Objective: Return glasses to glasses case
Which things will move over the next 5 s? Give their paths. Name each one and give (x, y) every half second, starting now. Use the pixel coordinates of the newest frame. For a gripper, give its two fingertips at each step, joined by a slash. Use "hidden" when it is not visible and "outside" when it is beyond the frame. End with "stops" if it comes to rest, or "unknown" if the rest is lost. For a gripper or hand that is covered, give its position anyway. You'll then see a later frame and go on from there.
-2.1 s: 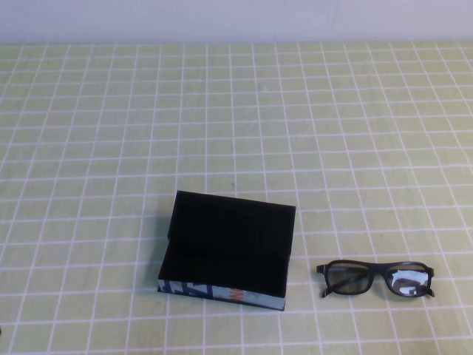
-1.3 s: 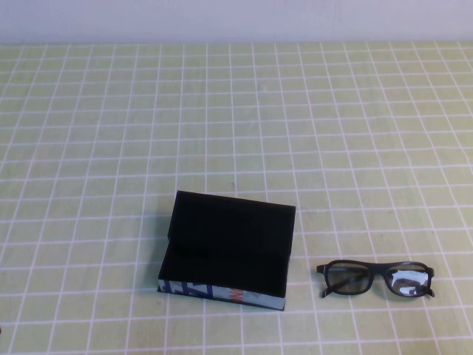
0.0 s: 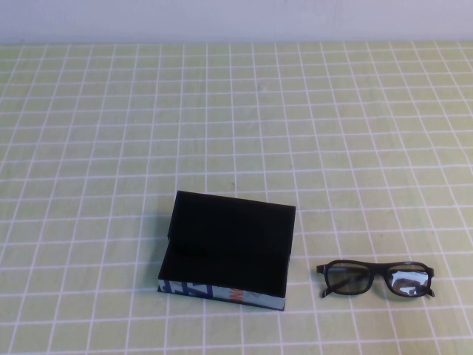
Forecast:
black-framed glasses: (376, 279) (376, 279) (376, 279) (376, 279) (376, 279) (376, 279) (376, 279) (376, 277) (360, 233) (296, 197) (231, 236)
robot's left gripper: outside outside outside outside outside (2, 242)/(2, 242) (16, 248)/(16, 248) (16, 256)/(16, 256) (16, 257)/(16, 257) (15, 253)/(15, 253) (16, 252)/(16, 252)
robot's right gripper: outside outside outside outside (405, 206)/(405, 206) (375, 245)/(383, 227) (368, 265)/(375, 245) (361, 279)/(364, 271) (354, 231)/(354, 230) (276, 171)/(276, 170) (210, 232)/(210, 232)

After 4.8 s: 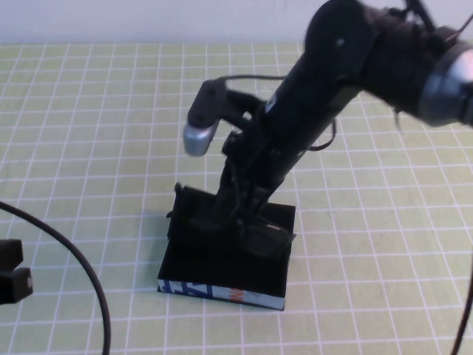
black-framed glasses: (232, 224) (231, 253) (231, 266) (230, 275) (230, 275) (230, 275) (230, 276) stops
robot's left gripper: (16, 251)/(16, 251) (16, 252)/(16, 252) (16, 252)/(16, 252) (16, 252)/(16, 252) (98, 286)/(98, 286) (192, 308)/(192, 308) (194, 314)/(194, 314) (194, 304)/(194, 304) stops
robot's right gripper: (218, 215)/(218, 215) (214, 250)/(214, 249) (213, 257)/(216, 250) (207, 240)/(210, 232) (203, 185)/(203, 184) (263, 148)/(263, 148) (255, 193)/(255, 193) (225, 206)/(225, 206) (220, 188)/(220, 188) (255, 161)/(255, 161) (266, 203)/(266, 203)

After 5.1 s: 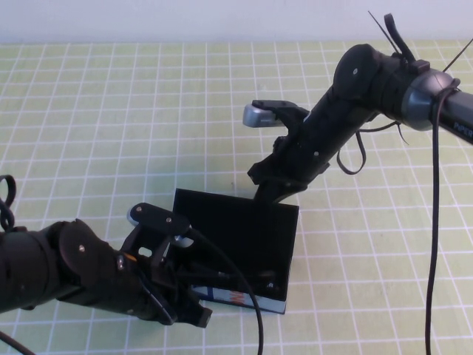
black glasses case: (228, 251) (228, 266) (228, 275) stops
robot's left gripper: (194, 304)/(194, 304) (194, 304)/(194, 304) (180, 330)/(180, 330) (78, 220)/(78, 220) (65, 259)/(65, 259) (66, 195)/(66, 195) (78, 191)/(78, 191) (78, 191)/(78, 191) (73, 204)/(73, 204) outside (14, 334)/(14, 334)
robot's right gripper: (257, 206)/(257, 206) (223, 215)/(223, 215) (217, 270)/(217, 270) (227, 244)/(227, 244) (266, 64)/(266, 64) outside outside outside stops

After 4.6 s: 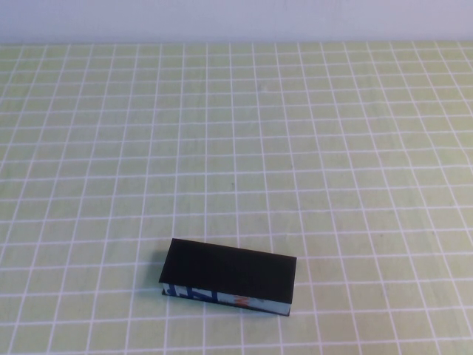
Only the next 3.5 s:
robot's left gripper: outside (14, 335)/(14, 335) stops

